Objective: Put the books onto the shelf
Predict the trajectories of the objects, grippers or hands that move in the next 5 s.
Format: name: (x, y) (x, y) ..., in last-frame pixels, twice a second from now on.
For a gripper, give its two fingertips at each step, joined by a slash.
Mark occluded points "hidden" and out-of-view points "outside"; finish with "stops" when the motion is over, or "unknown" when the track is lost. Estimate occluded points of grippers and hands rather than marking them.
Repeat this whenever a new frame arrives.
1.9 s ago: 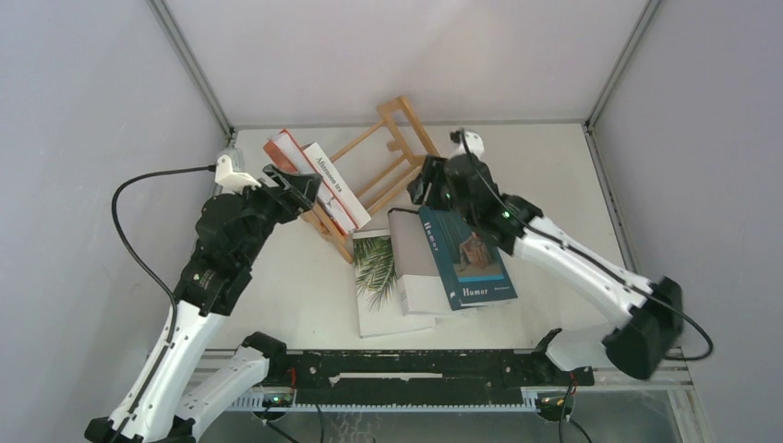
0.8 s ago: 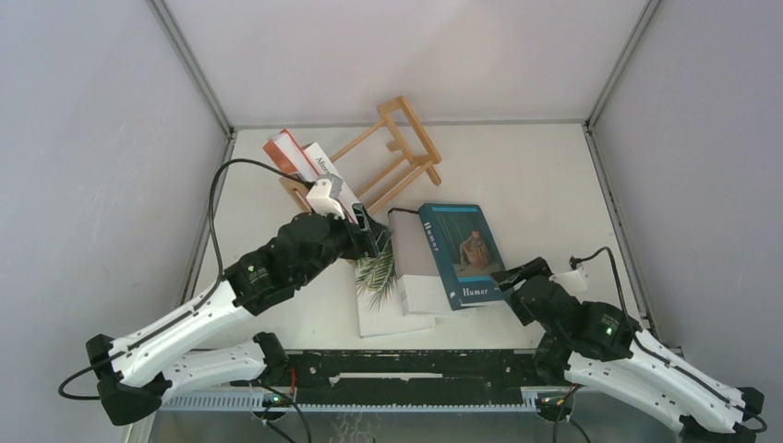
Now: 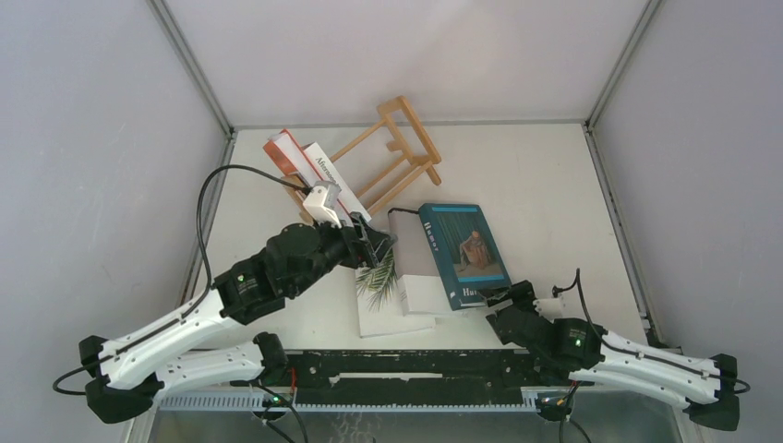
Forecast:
teal Humor book: (467, 256) (467, 251) (467, 248) (467, 246) (467, 244) (467, 240) (475, 234) (479, 224) (473, 210) (464, 200) (451, 199)
robot's left gripper: (370, 233)/(395, 236) (372, 236)/(396, 240) (371, 236)/(396, 240) (366, 233)/(390, 238) (364, 234)/(389, 241) (359, 234)/(384, 241) (356, 234)/(380, 240) (367, 228)/(392, 234) (378, 221)/(406, 223) (378, 205)/(401, 198) (382, 201)/(401, 188)
robot's right gripper: (480, 292)/(489, 315) (473, 278)/(476, 300) (481, 288)/(493, 309) (483, 274)/(492, 298) (471, 270)/(478, 295) (475, 267)/(477, 282) (485, 266)/(485, 271) (495, 250)/(494, 253) (498, 237)/(498, 239) (487, 233)/(487, 235) (478, 233)/(478, 234)

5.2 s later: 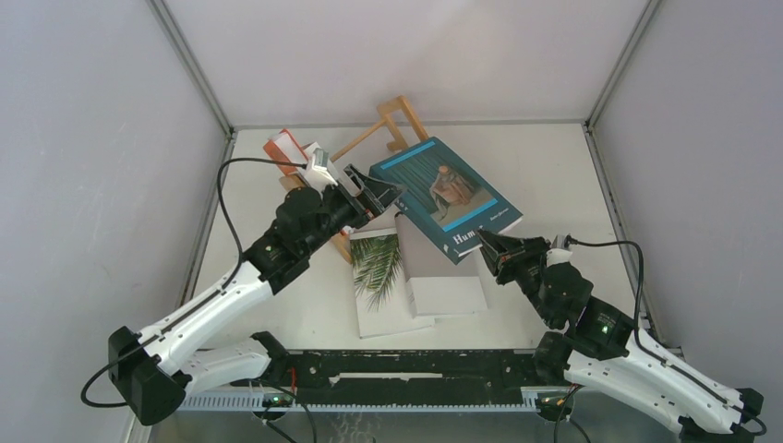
teal Humor book: (445, 199) (440, 198) (432, 199) (421, 199) (412, 198) (406, 199) (398, 191) (395, 182) (399, 167) stops
robot's left gripper: (384, 200)/(402, 187) (386, 199)/(404, 185) (388, 194)/(403, 179) (384, 188)/(393, 177) (377, 188)/(384, 179) (372, 189)/(380, 182) (365, 181)/(373, 174) (364, 166)/(373, 160) (371, 149)/(382, 144) stops
robot's right gripper: (476, 232)/(475, 233) (473, 231)/(472, 233) (464, 232)/(464, 233) (460, 231)/(460, 233) (455, 229)/(452, 235) (453, 226)/(449, 243) (455, 227)/(453, 244) (447, 223)/(453, 237) (405, 215)/(430, 209) (386, 216)/(414, 201) (378, 207)/(402, 191)

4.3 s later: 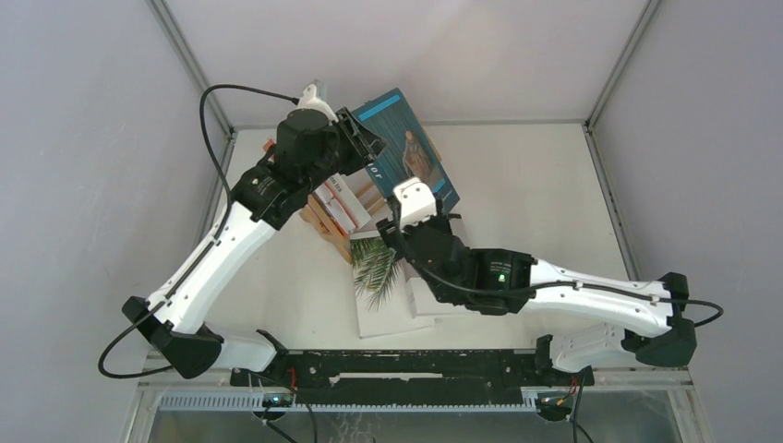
teal Humor book: (401, 157) (398, 161) (395, 166) (392, 170) (390, 160) (388, 149) (379, 141) (362, 140) (352, 142) (346, 147) (343, 156)
robot's left gripper: (374, 147)/(385, 141) (373, 152)/(384, 146) (370, 157)/(381, 151) (363, 158)/(379, 148) (340, 146)/(358, 134) (304, 136)/(321, 121) (280, 147)/(297, 132) (269, 160)/(286, 145) (269, 167)/(287, 154) (265, 170)/(284, 158) (266, 173)/(285, 161)
robot's right gripper: (391, 223)/(418, 209) (379, 209)/(404, 193) (383, 194)/(401, 183) (385, 191)/(399, 183) (388, 188)/(401, 180) (391, 173)/(405, 165) (381, 159)/(394, 151) (359, 148)/(371, 140) (351, 151)/(363, 144) (344, 160)/(355, 153) (342, 170)/(352, 162)

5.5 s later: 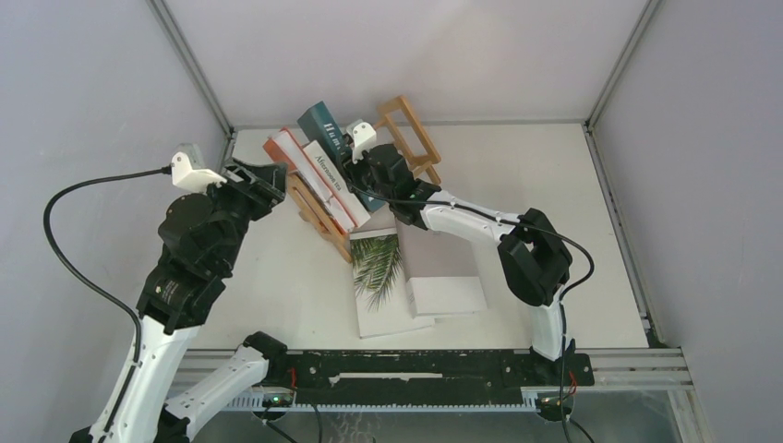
robot's right gripper: (340, 170)/(353, 162) (338, 173)/(354, 161) (338, 168)/(355, 156) (337, 164)/(355, 152) (346, 145)/(363, 135) (365, 119)/(373, 117) (354, 148)/(359, 149) (343, 162)/(347, 162) (341, 166)/(345, 166) (349, 158)/(358, 159) (354, 146)/(367, 148)

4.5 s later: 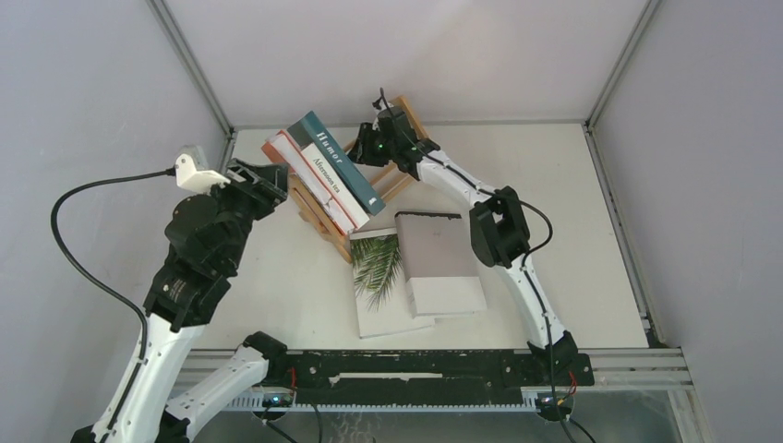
grey and white book: (440, 263) (440, 263) (440, 263) (440, 263) (440, 263) (441, 263) (441, 262) (446, 259) (457, 255) (459, 240) (442, 198)
robot's left gripper: (268, 175)/(286, 163) (267, 177)/(287, 163) (268, 202)/(292, 187) (289, 220)/(311, 208) (294, 226)/(315, 215) (292, 228)/(314, 217) (291, 230)/(312, 221) (289, 232)/(311, 223) (288, 233)/(309, 223) (284, 229)/(306, 218) (281, 224)/(304, 212)
robot's right gripper: (349, 157)/(359, 159) (355, 145)/(368, 147) (396, 159)/(415, 163) (400, 216)/(424, 213) (388, 268)/(412, 254) (397, 279)/(417, 264) (406, 282)/(425, 268) (420, 270)/(437, 260) (437, 269)/(442, 265) (440, 254)/(448, 252) (442, 218)/(452, 216)

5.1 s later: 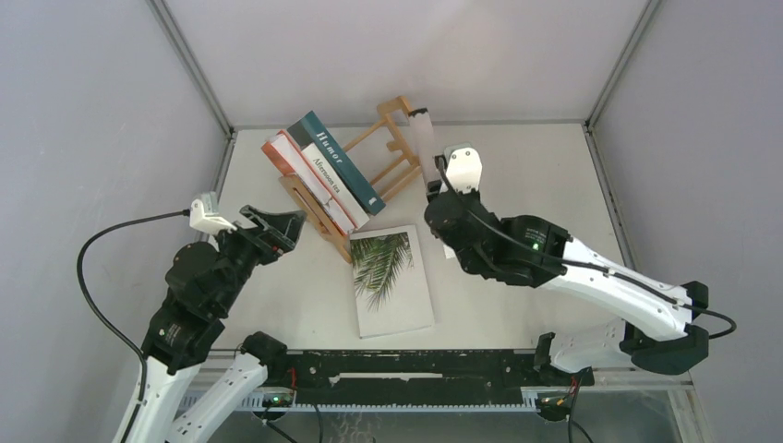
grey and white book: (436, 184) (409, 158) (382, 133) (368, 127) (362, 134) (359, 139) (359, 142) (359, 146) stops
robot's left gripper: (281, 223)/(304, 211) (285, 222)/(309, 209) (290, 220)/(314, 207) (298, 212)/(323, 201) (297, 207)/(323, 196) (299, 211)/(324, 200) (295, 214)/(320, 203) (292, 216)/(315, 204) (287, 223)/(309, 211) (296, 247)/(317, 236) (316, 270)/(334, 261)
robot's right gripper: (436, 202)/(447, 199) (414, 151)/(424, 148) (384, 140)/(391, 137) (374, 129)/(381, 126) (369, 140)/(375, 137) (365, 153)/(371, 149) (355, 170)/(369, 161) (357, 166)/(372, 155) (356, 165)/(373, 153) (377, 187)/(397, 176) (415, 247)/(436, 242)

